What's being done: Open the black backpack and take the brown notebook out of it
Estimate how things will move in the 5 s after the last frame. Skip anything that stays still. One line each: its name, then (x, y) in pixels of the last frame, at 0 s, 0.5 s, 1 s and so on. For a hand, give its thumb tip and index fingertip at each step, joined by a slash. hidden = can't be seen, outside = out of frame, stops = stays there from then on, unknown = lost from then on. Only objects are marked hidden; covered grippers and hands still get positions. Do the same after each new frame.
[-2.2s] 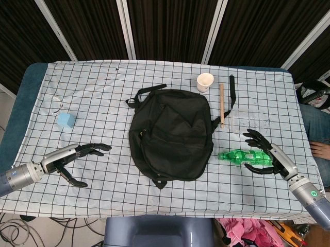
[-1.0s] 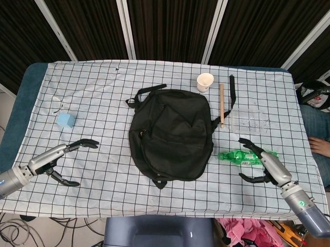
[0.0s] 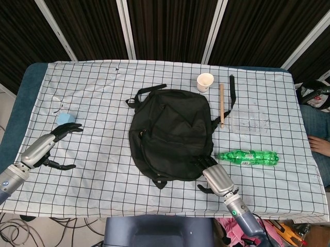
left robot hand: (75, 166)/(83, 130) (75, 166)/(82, 131) (75, 166)/(82, 131) (73, 166)/(81, 130) (74, 166)/(81, 131) (75, 167)/(82, 132) (77, 170)/(85, 135) (89, 174)/(100, 142) (110, 176)/(125, 148) (128, 169)/(144, 146) (138, 169)/(156, 149)
right robot hand: (198, 186)/(192, 162) (195, 179)/(191, 152) (189, 184)/(184, 161) (186, 182)/(182, 158) (187, 178)/(184, 151) (189, 172)/(185, 147) (193, 162)/(190, 139) (204, 146)/(200, 124) (213, 134)/(210, 111) (213, 131)/(210, 108) (217, 130)/(215, 108)

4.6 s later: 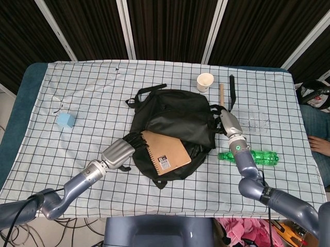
brown spiral notebook: (165, 150) (168, 149) (168, 149) (168, 149) (168, 149) (168, 149) (168, 148) (169, 146) (169, 145) (169, 144) (163, 150)
left robot hand: (130, 168)/(148, 146) (140, 169)/(158, 150) (146, 166)/(162, 151) (152, 162)/(167, 152) (154, 162)/(169, 152) (155, 160)/(169, 151) (156, 159)/(168, 152) (157, 157)/(164, 153) (156, 154)/(161, 151) (154, 151)/(158, 148) (149, 144)/(154, 140)
right robot hand: (213, 131)/(210, 108) (218, 130)/(217, 108) (217, 131)/(215, 109) (217, 133)/(215, 110) (217, 133)/(216, 110) (218, 133)/(217, 110) (218, 133)/(217, 110) (218, 132)/(216, 109) (219, 132)/(217, 108) (219, 132)/(217, 109) (218, 135)/(216, 112)

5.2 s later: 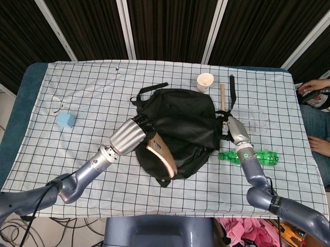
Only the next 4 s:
black backpack: (176, 133) (176, 133) (177, 136) (182, 142) stops
brown spiral notebook: (161, 152) (142, 132) (113, 107) (117, 104) (143, 108) (165, 123) (150, 141) (144, 146) (143, 146)
green plastic bottle: (249, 157) (249, 157) (250, 158) (255, 163) stops
left robot hand: (147, 142)/(152, 136) (120, 130)/(130, 118) (90, 109)/(97, 96) (96, 105)/(103, 92) (127, 106)/(131, 95) (149, 115)/(153, 106) (123, 132)/(129, 113) (91, 138)/(97, 113) (43, 165)/(41, 137)
right robot hand: (218, 136)/(215, 113) (214, 148)/(210, 126) (207, 169)/(204, 155) (222, 179)/(217, 152) (229, 170)/(225, 140) (237, 163)/(236, 132) (236, 165)/(234, 135) (243, 160)/(243, 129) (270, 173)/(277, 142)

